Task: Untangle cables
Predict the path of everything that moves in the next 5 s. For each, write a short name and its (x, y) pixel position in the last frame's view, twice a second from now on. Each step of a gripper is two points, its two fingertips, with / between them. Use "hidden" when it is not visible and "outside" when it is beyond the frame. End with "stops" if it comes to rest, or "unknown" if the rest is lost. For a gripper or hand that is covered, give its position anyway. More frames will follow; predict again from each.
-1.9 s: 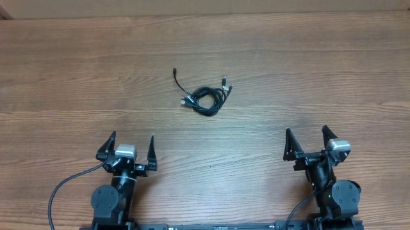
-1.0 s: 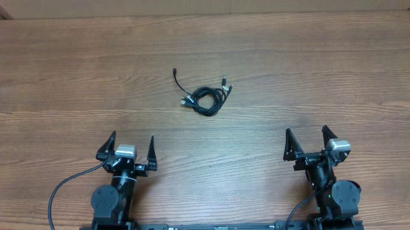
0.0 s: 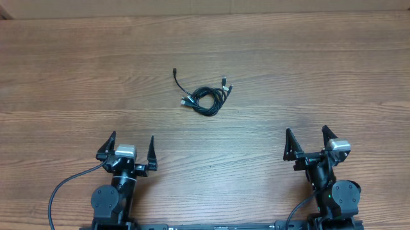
robot's left gripper: (116, 134)/(151, 137) (116, 134)/(151, 137) (116, 134)/(151, 137) (116, 134)/(151, 137) (115, 134)/(150, 137) (115, 137)/(149, 140) (118, 124)/(152, 127) (126, 111)/(159, 114) (128, 82)/(159, 77) (165, 74)/(195, 77) (200, 99)/(223, 108)
robot's right gripper: (290, 130)/(322, 127) (290, 130)/(323, 127) (290, 130)/(322, 127) (290, 130)/(323, 127) (289, 132)/(321, 130) (290, 135)/(322, 134) (287, 125)/(319, 128) (283, 116)/(315, 120) (279, 111)/(310, 115) (276, 111)/(306, 115) (276, 112)/(306, 115)

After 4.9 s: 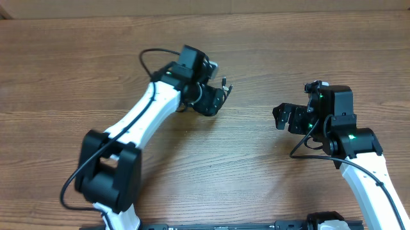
black cable bundle: (206, 99) (206, 99) (213, 95) (229, 88) (235, 85) (240, 84) (241, 90) (246, 94) (251, 97) (255, 98) (255, 97)
robot's left gripper: (196, 95)/(220, 104) (209, 106)/(226, 114) (219, 108)/(219, 108) (230, 89)/(230, 89) (236, 87)/(236, 87) (240, 86)/(240, 86) (245, 81)/(245, 80) (262, 85)/(262, 85) (265, 80)/(265, 80) stops
robot's right gripper: (276, 112)/(306, 115) (276, 112)/(305, 115) (276, 112)/(305, 115) (269, 111)/(297, 114) (257, 105)/(281, 106) (255, 105)/(278, 107) (252, 102)/(271, 102) (241, 102)/(259, 98) (246, 100)/(257, 98) (250, 98)/(256, 97) (253, 97)/(253, 97)

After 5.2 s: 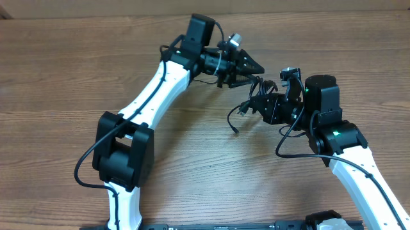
black cable bundle: (256, 96) (250, 91) (252, 92) (256, 89) (253, 89) (242, 91) (237, 96) (233, 101) (228, 102) stops
robot's left gripper: (256, 78)/(261, 70) (216, 85)/(222, 81) (221, 104)/(232, 102) (221, 107)/(231, 112) (232, 111)/(233, 111) (190, 96)/(190, 96) (153, 82)/(156, 81) (183, 86)/(192, 84) (210, 83)/(217, 83) (230, 82)/(235, 86) (237, 83)/(241, 87)
robot's right gripper: (254, 100)/(254, 100) (249, 94)/(249, 94) (252, 93)/(252, 93) (255, 92)/(255, 92) (255, 92)/(255, 92) (256, 96)/(256, 96) (253, 95)/(253, 95) (249, 94)/(249, 94) (246, 97)/(246, 97) (244, 96)/(244, 96) (240, 98)/(240, 98)

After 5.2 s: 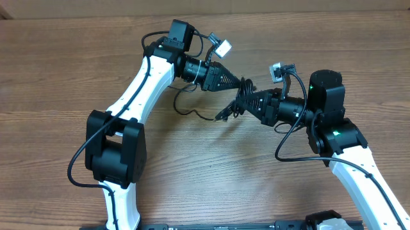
black cable bundle: (226, 102) (230, 110) (230, 115) (215, 133) (219, 137) (218, 135) (217, 134) (217, 134) (220, 133) (204, 110) (197, 100)
robot's left gripper: (240, 84)/(240, 84) (226, 83)/(226, 83) (203, 85)/(203, 85) (206, 92)/(206, 92) (218, 115)/(223, 116) (214, 128)/(219, 129) (219, 135)/(227, 139) (217, 134)/(228, 140) (230, 135)/(231, 136) (212, 108)/(212, 108) (194, 88)/(203, 89)
robot's right gripper: (239, 99)/(239, 99) (255, 111)/(256, 111) (243, 98)/(246, 98) (270, 118)/(292, 128) (275, 125)/(299, 136) stops

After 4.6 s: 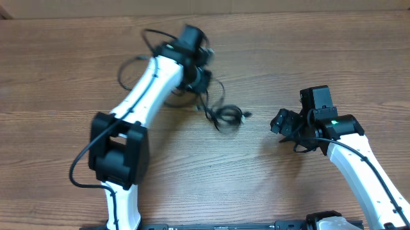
robot's left gripper: (202, 88)/(202, 88) (196, 93)/(208, 94) (202, 99)/(218, 105) (206, 114)/(206, 114) (222, 98)/(222, 98) (232, 98)/(232, 98) (228, 101)/(228, 101) (174, 88)/(177, 89) (181, 88)/(191, 88) (210, 93)/(224, 95) (203, 121)/(215, 121)
robot's right gripper: (274, 124)/(297, 135) (273, 123)/(297, 135) (273, 123)/(297, 134) (264, 109)/(286, 119) (249, 109)/(266, 119) (243, 112)/(254, 121) (247, 120)/(247, 120) (255, 125)/(255, 125) stops

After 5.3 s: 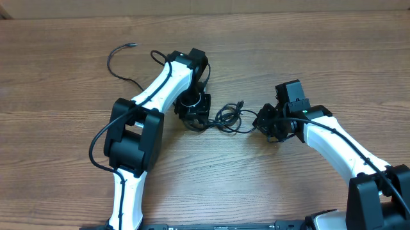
robot's left gripper: (194, 123)/(207, 122) (191, 126)/(204, 125) (206, 120)/(215, 121) (212, 104)/(223, 109) (215, 107)/(225, 115) (214, 122)/(222, 129) (218, 127)/(218, 127) (218, 114)/(226, 121) (220, 124)/(226, 129) (227, 110)/(227, 110) (223, 102)/(223, 102)
robot's right gripper: (256, 125)/(256, 125) (244, 118)/(259, 128) (239, 114)/(255, 119) (243, 120)/(259, 126) (248, 123)/(263, 130) (248, 123)/(263, 130) (248, 123)/(263, 130) (248, 123)/(263, 130) (248, 123)/(263, 130) (248, 123)/(264, 130) (241, 113)/(258, 121)

